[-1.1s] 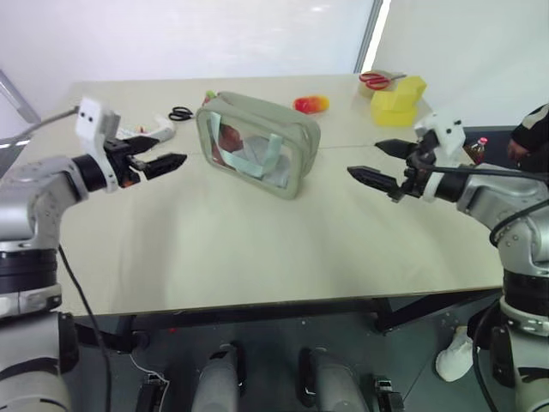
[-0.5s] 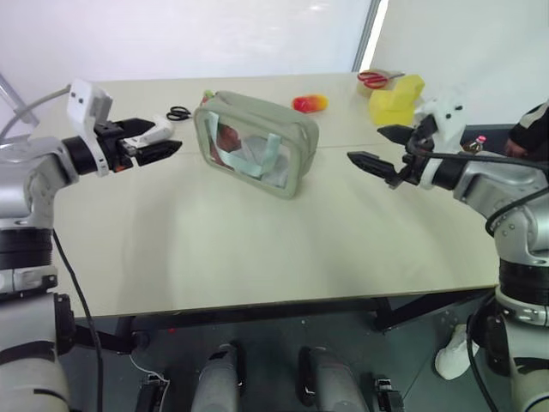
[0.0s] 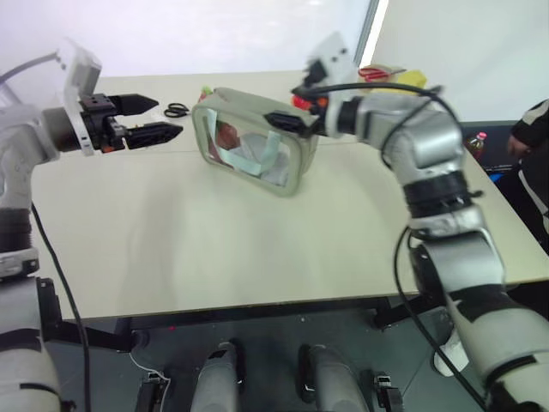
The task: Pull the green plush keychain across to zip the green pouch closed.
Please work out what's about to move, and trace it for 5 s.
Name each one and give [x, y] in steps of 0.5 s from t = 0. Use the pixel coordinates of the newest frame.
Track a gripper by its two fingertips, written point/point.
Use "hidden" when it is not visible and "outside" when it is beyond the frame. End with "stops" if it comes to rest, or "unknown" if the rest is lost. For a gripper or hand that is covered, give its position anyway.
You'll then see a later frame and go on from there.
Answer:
green pouch: [255, 141] [252, 143] [252, 147] [249, 159] [234, 171] [234, 169] [232, 175] [233, 183] stops
green plush keychain: [206, 94] [202, 97] [200, 103] [189, 123] [166, 134] [167, 134] [164, 145] [160, 161] [158, 162] [161, 162] [158, 156]
left gripper: [160, 103]/[184, 129] [160, 111]/[185, 139] [152, 117]/[178, 144] [137, 109]/[165, 136] [135, 107]/[162, 133] [136, 107]/[162, 134] [137, 108]/[164, 134] [135, 110]/[162, 136] [123, 118]/[151, 144] [125, 145]/[150, 170] [148, 145]/[164, 165]
right gripper: [290, 91]/[263, 116] [260, 112]/[246, 129] [255, 131]/[252, 139] [260, 142]/[258, 151] [254, 141]/[251, 149] [252, 138]/[249, 146] [251, 143]/[249, 157] [266, 146]/[265, 182] [285, 153]/[282, 183] [282, 173]/[278, 183] [280, 176]/[276, 185]

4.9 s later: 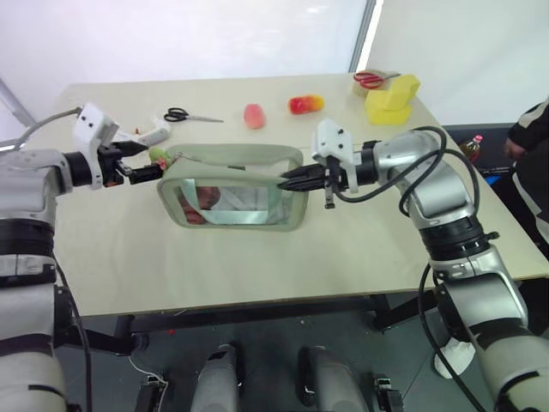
green plush keychain: [160, 159] [150, 145] [188, 149] [209, 149] [208, 149] [210, 148] [210, 146] [212, 146] [214, 144] [243, 132] [320, 125]
left gripper: [148, 147]/[167, 170] [144, 139]/[149, 146] [186, 144]/[188, 148] [191, 125]/[211, 148] [148, 130]/[171, 163] [169, 173]/[175, 182] [174, 181]/[177, 184] stops
right gripper: [280, 176]/[276, 185] [280, 175]/[276, 185] [276, 173]/[273, 181] [274, 171]/[270, 180] [270, 170]/[267, 179] [272, 169]/[268, 179] [281, 144]/[279, 174] [230, 129]/[226, 167] [214, 135]/[209, 168] [250, 133]/[243, 144] [327, 125]/[319, 134]

